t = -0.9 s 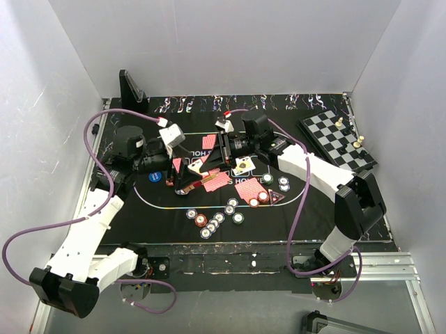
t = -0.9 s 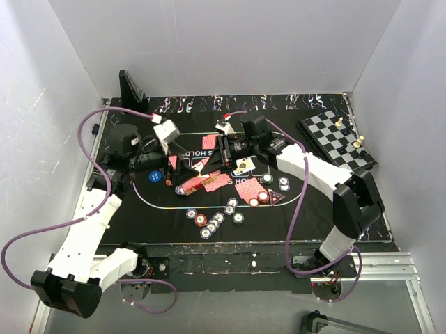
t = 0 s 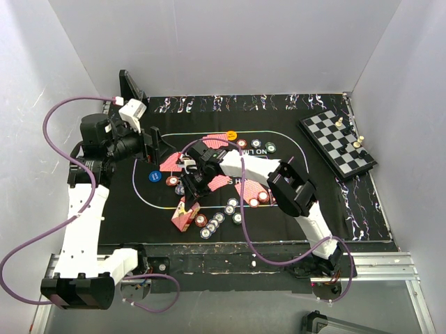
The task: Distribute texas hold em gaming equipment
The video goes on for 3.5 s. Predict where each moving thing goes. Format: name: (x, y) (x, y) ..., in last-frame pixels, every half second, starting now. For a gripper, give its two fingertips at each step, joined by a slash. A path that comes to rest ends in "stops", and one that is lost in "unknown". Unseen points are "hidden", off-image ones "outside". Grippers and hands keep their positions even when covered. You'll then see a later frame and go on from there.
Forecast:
robot's left gripper: (156, 141)/(175, 149) (151, 143)/(171, 150) (135, 144)/(158, 147) (127, 149)/(149, 145) (134, 158)/(156, 157) (137, 165)/(158, 164) stops
robot's right gripper: (187, 210)/(189, 209) (191, 213)/(203, 209) (205, 176)/(222, 169) (315, 150)/(337, 161) (323, 156)/(345, 165) (324, 165)/(345, 175) (318, 157)/(341, 165) (312, 164)/(335, 169)

